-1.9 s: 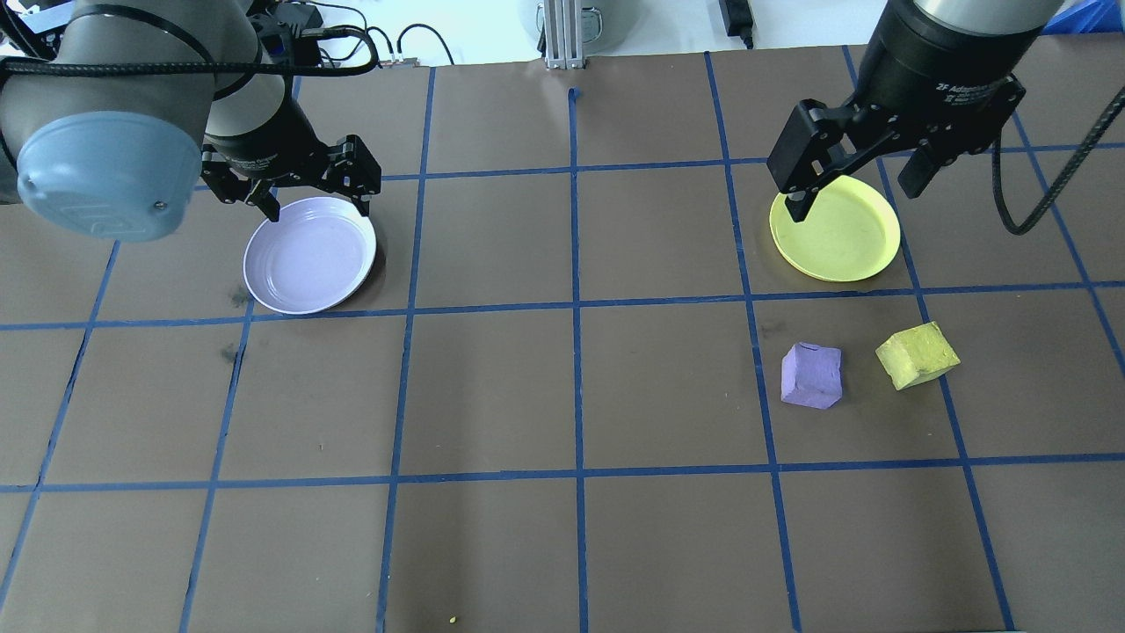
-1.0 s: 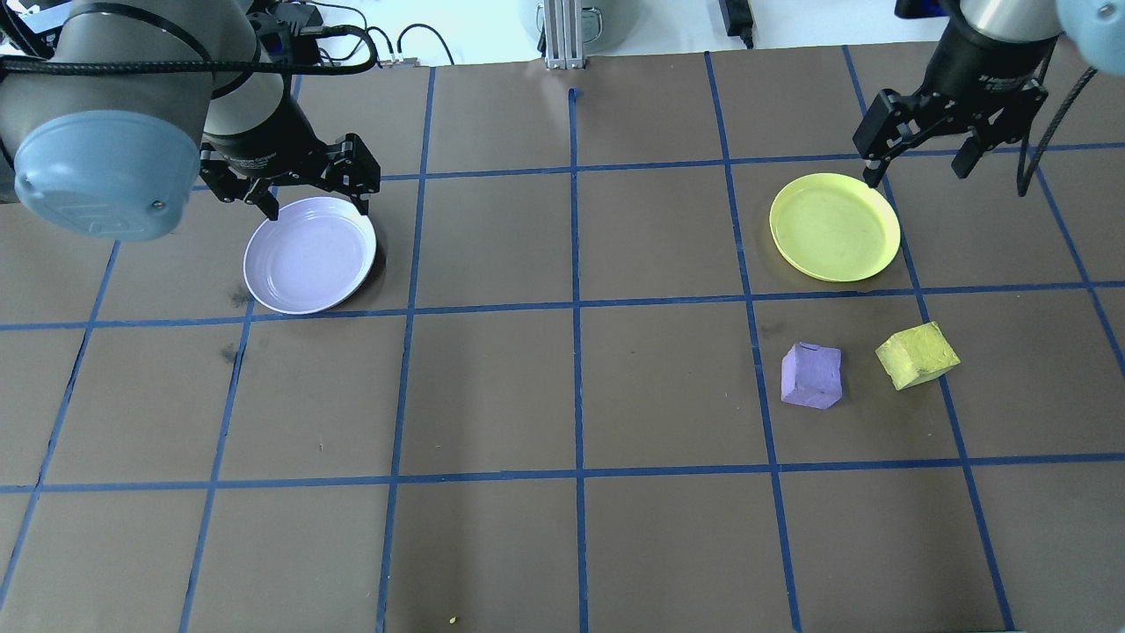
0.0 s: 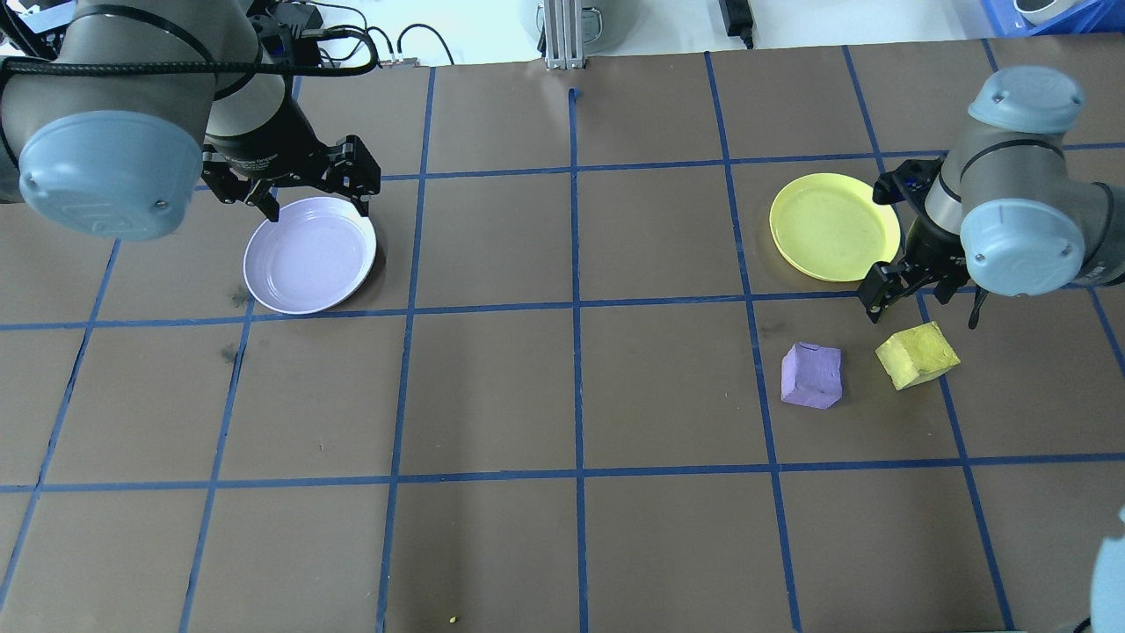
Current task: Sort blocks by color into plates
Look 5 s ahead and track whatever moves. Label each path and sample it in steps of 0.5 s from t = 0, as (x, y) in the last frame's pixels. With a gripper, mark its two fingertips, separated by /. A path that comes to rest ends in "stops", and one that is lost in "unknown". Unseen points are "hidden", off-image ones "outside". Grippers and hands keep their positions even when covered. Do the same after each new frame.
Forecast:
yellow foam block: (918, 355) (918, 355) (918, 355) (913, 358) (916, 327) (927, 263) (856, 200) (847, 210) (852, 220) (853, 220) hidden
robot's right gripper: (874, 319)/(938, 302) (886, 340)/(947, 320) (895, 364)/(939, 350) (915, 372)/(933, 366) (935, 338)/(935, 338) (928, 242)/(929, 242) (855, 200)/(868, 200) (823, 209)/(886, 205) (832, 209)/(899, 204) (800, 234)/(875, 239) (780, 321)/(852, 332)

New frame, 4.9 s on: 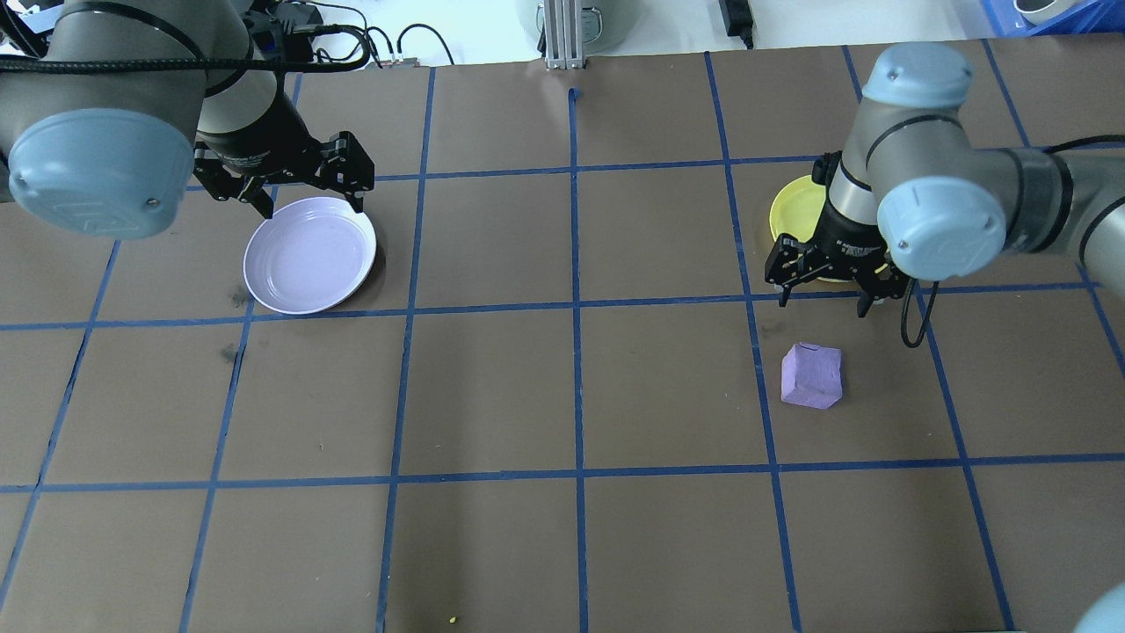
purple foam block: (810, 375) (810, 375) (807, 375) (797, 363) (732, 290) (598, 276) (515, 312) (501, 335) (496, 346) stops
robot's left gripper: (273, 212)/(357, 207) (273, 210)/(357, 205) (273, 210)/(357, 205) (274, 210)/(357, 205) (275, 209)/(358, 204) (275, 212)/(359, 205) (274, 213)/(358, 206) (278, 212)/(360, 206) (279, 216)/(361, 210) (318, 231)/(395, 221) (413, 272)/(484, 251)
robot's right gripper: (786, 300)/(859, 310) (776, 347)/(847, 359) (802, 380)/(813, 382) (793, 364)/(799, 365) (738, 285)/(744, 285) (600, 272)/(606, 273) (492, 304)/(535, 315) (472, 339)/(536, 355) (483, 307)/(549, 324) (567, 248)/(638, 257) (680, 201)/(766, 209)

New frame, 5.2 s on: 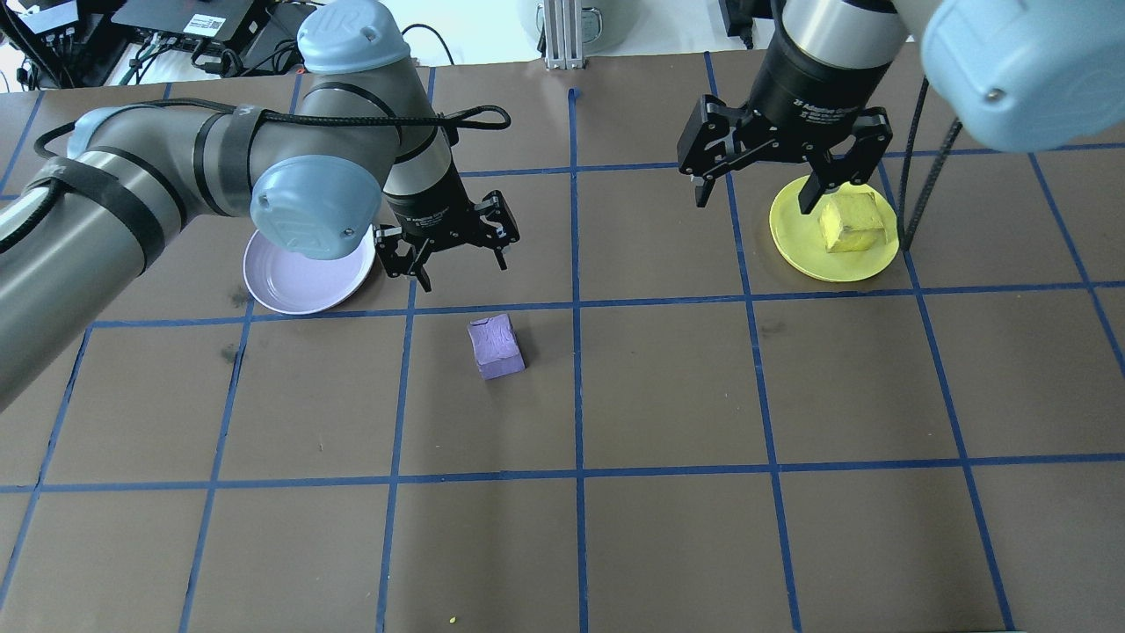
purple foam block: (496, 346) (496, 346) (496, 346) (497, 345) (486, 331) (422, 279) (329, 225) (277, 219) (289, 225) (295, 232) (295, 232)
robot's left gripper: (431, 287)/(501, 267) (457, 321)/(524, 308) (463, 339)/(529, 329) (490, 350)/(507, 348) (498, 343)/(498, 343) (430, 279)/(430, 279) (307, 216)/(307, 216) (255, 214)/(301, 217) (258, 216)/(317, 219) (244, 202)/(310, 201) (252, 176)/(330, 171)
robot's right gripper: (703, 199)/(800, 206) (721, 199)/(826, 206) (730, 184)/(836, 192) (730, 180)/(836, 188) stops

